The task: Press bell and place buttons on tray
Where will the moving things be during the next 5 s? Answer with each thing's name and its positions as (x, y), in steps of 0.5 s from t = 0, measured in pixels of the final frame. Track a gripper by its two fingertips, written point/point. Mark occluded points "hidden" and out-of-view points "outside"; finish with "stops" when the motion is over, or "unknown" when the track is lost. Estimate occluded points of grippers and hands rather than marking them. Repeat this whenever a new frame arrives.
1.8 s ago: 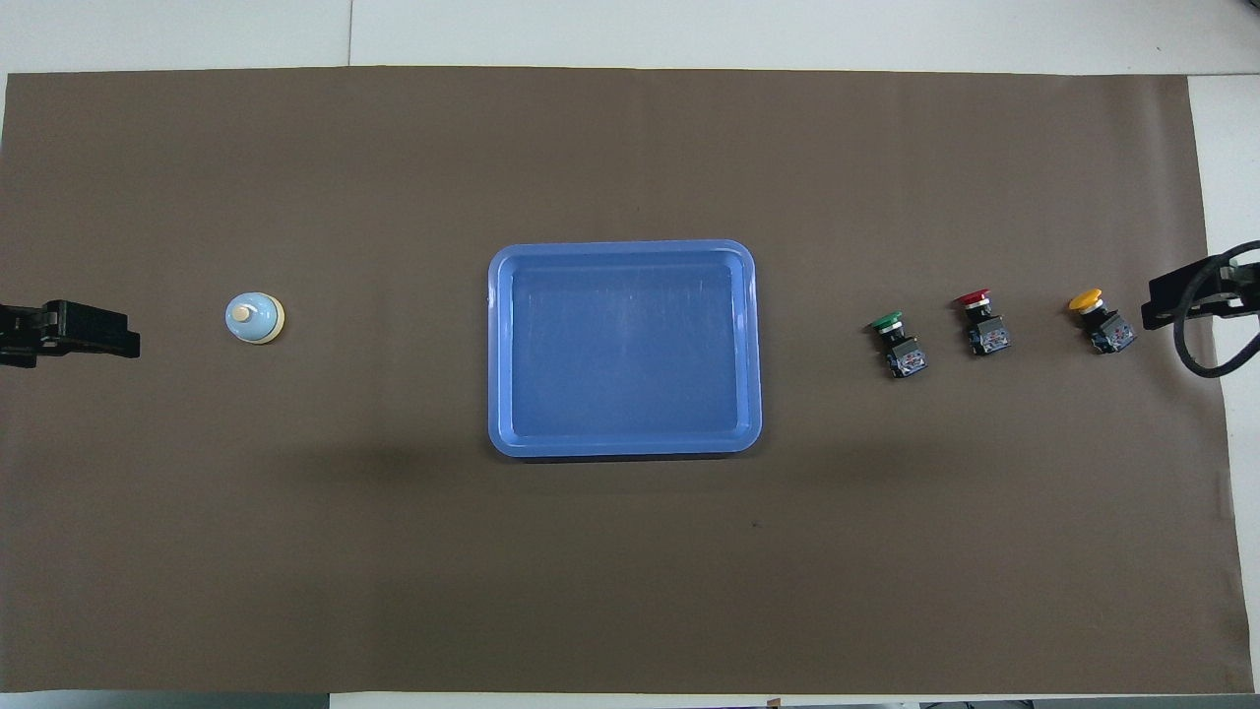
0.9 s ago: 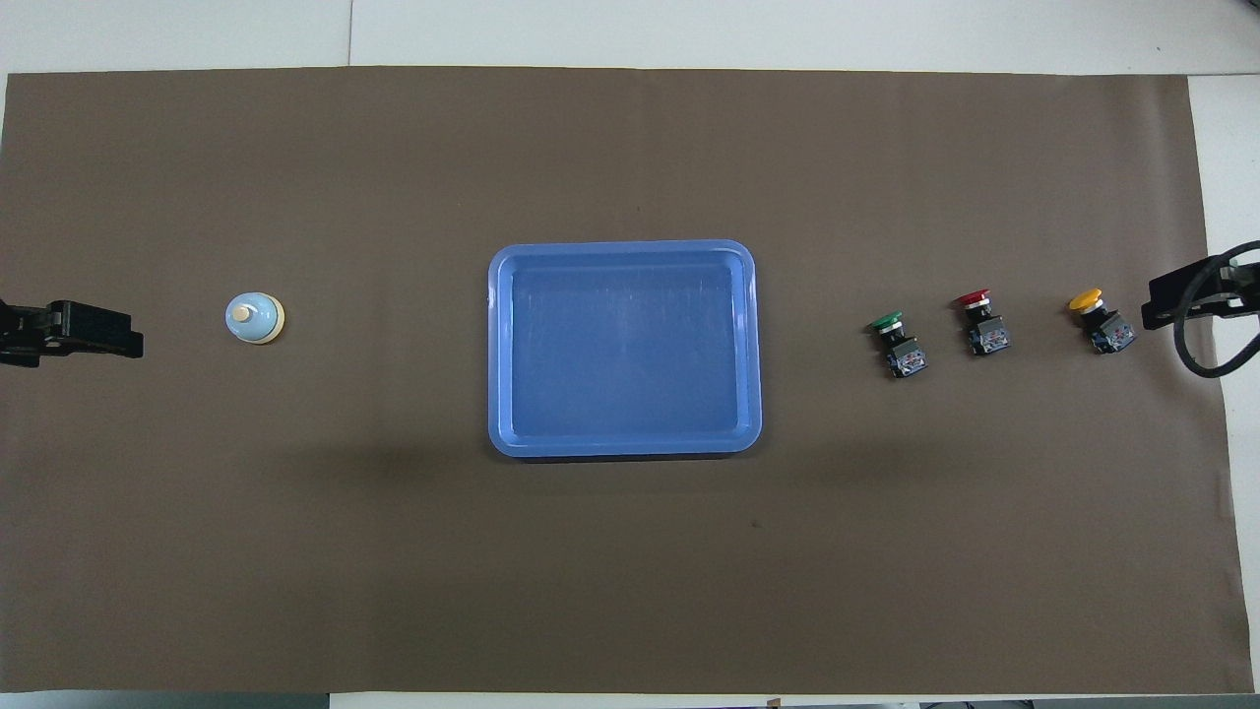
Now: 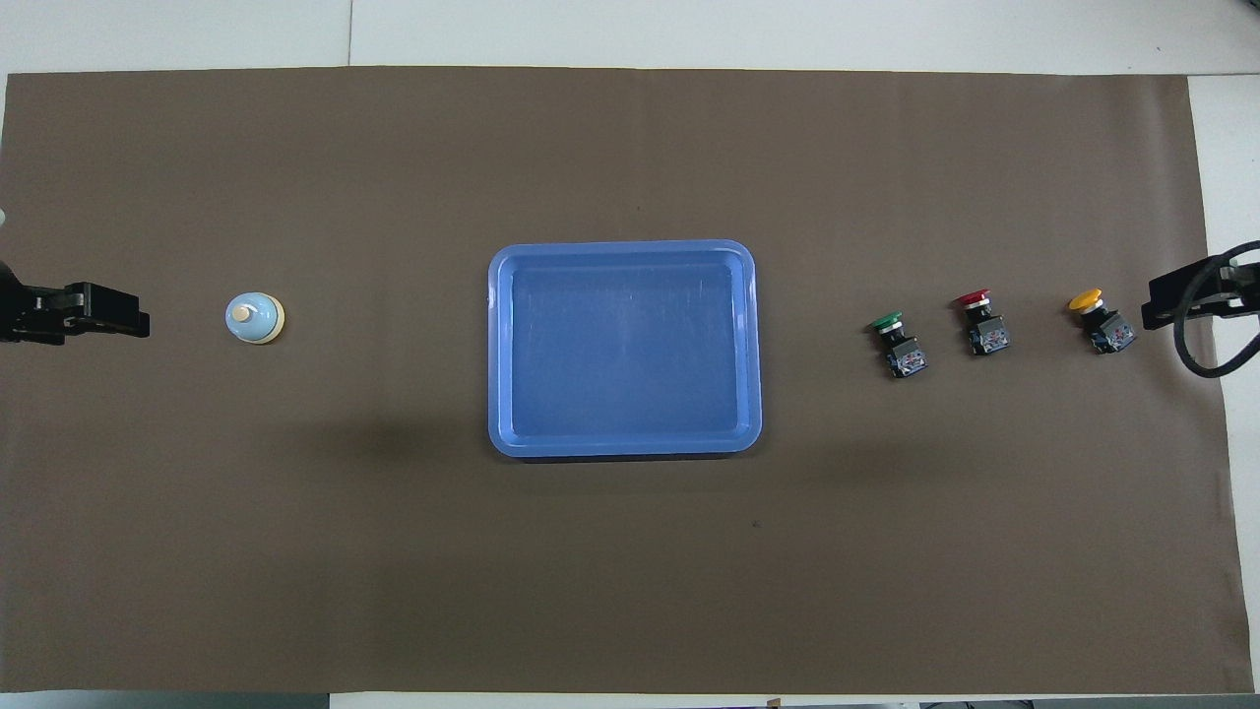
robot's left gripper: (133, 313)/(97, 317) (161, 297)/(160, 297) (183, 289)/(182, 289) (190, 294)/(189, 294) (205, 304)/(205, 304) (214, 308)/(213, 308) (171, 293)/(171, 293) (97, 291)/(34, 299) (86, 306)/outside (95, 329)/outside (108, 335)/outside
robot's right gripper: outside/(1154, 315) outside/(1154, 315) outside/(1154, 315) outside/(1157, 319) (1233, 299)/(1127, 296) (1181, 297)/(1083, 296) (1080, 271)/(994, 273) (980, 304)/(906, 311) (940, 341)/(876, 349) (927, 342)/(875, 354) (912, 347)/(883, 353)

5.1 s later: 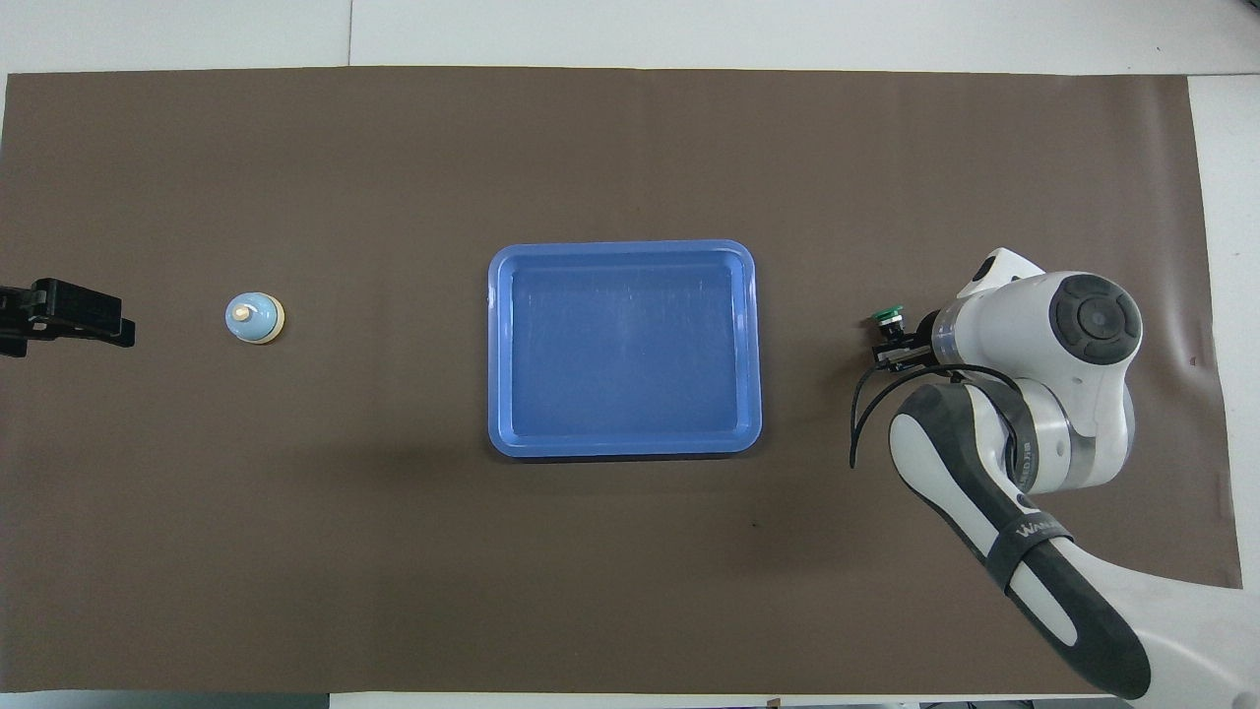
green push button: (900, 337) (825, 266) (723, 298) hidden (701, 315) stops
red push button: hidden hidden (982, 323) (982, 323) (982, 323) hidden hidden hidden hidden (965, 291) hidden
robot's right gripper: (913, 336)/(884, 343) (838, 278)/(805, 278) (713, 314)/(683, 310) (710, 325)/(682, 321) (768, 303)/(700, 291) (957, 250)/(880, 252) (1016, 297)/(945, 304) (1018, 330)/(952, 338) (988, 319)/(958, 325) (806, 274)/(772, 275) (643, 300)/(612, 297)

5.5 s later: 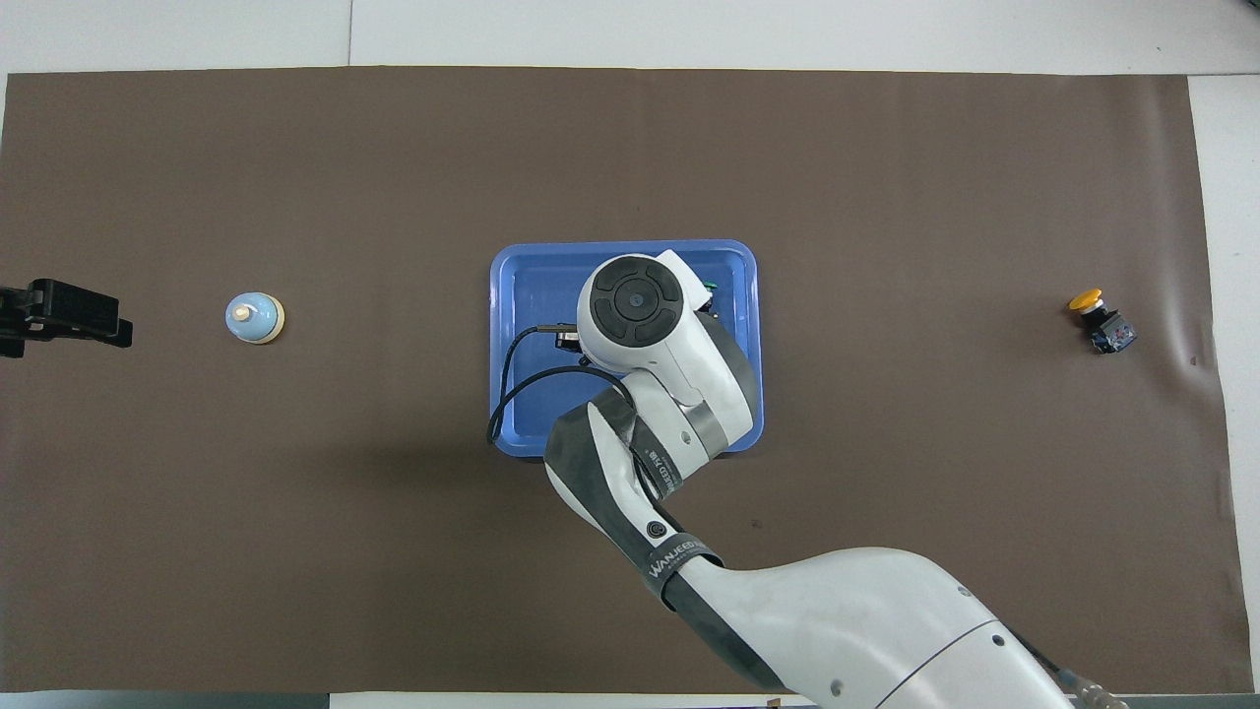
yellow push button: (1102, 321) (1102, 321) hidden hidden (1102, 321) (1102, 321) (1099, 319) (1015, 266) (795, 252) hidden hidden
robot's right gripper: (628, 349)/(598, 346) (674, 347)/(605, 340) (933, 246)/(855, 250) (1121, 270)/(1052, 296) (1143, 303)/(1079, 333) (1155, 313)/(1094, 343) (1128, 324)/(1101, 337) (1066, 281)/(1036, 292) (808, 273)/(774, 274) (602, 329)/(571, 324) (561, 363)/(530, 359)

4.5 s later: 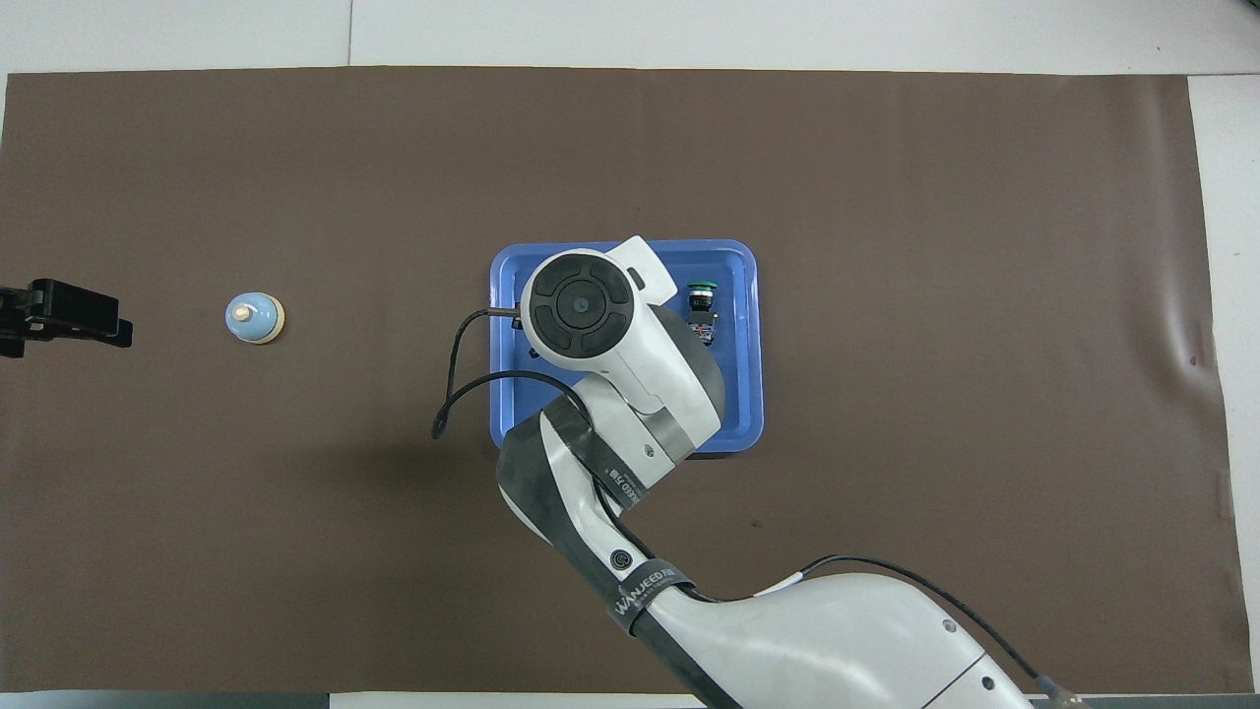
robot's right gripper: (597, 330)/(565, 325) (560, 367)/(528, 363) (571, 389)/(528, 385) (666, 348)/(604, 346) (995, 308)/(897, 311) (1065, 340)/(964, 344) (1095, 337)/(995, 339) (1145, 326)/(1040, 323) (1247, 323)/(1135, 318) (1231, 326)/(1122, 320) (1228, 325)/(1119, 320)

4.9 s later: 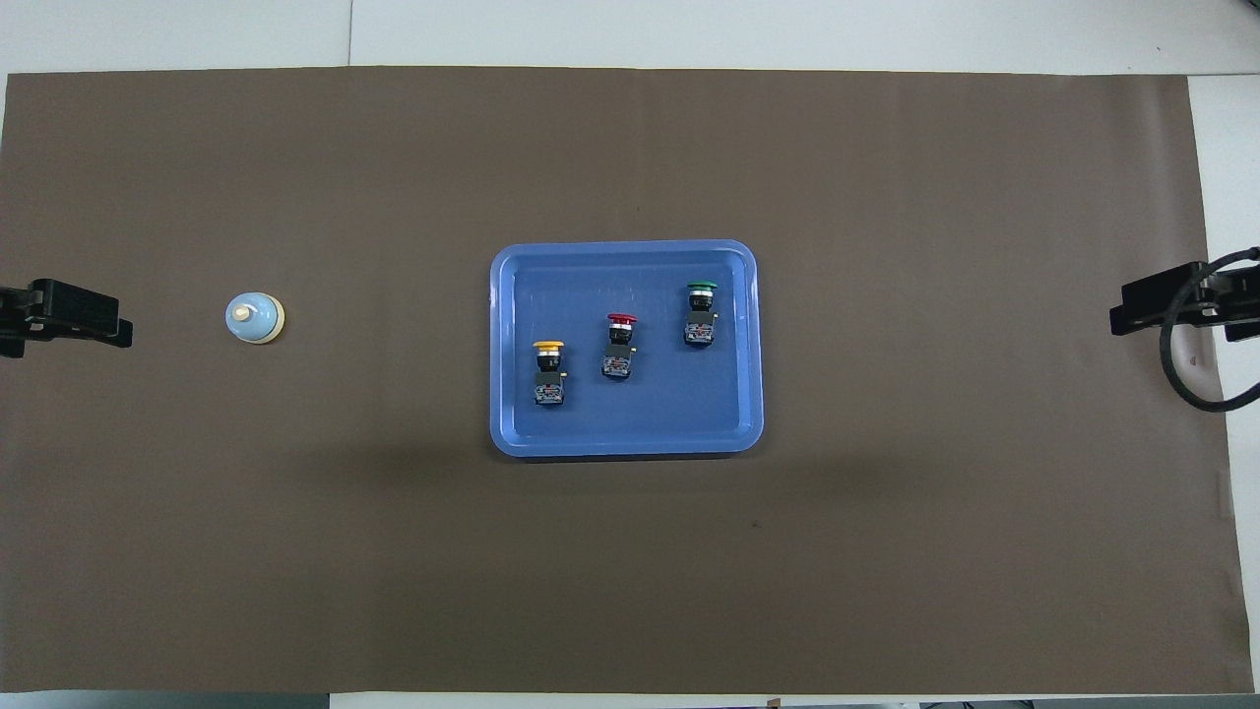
robot's left gripper: (103, 336)/outside (113, 339)/(41, 348) (132, 331)/(132, 331) (184, 311)/(183, 311) (198, 306)/(197, 306) (213, 304)/(212, 304) (218, 310)/(218, 310) (125, 286)/(124, 286) (48, 302)/outside (67, 320)/outside (71, 329)/outside

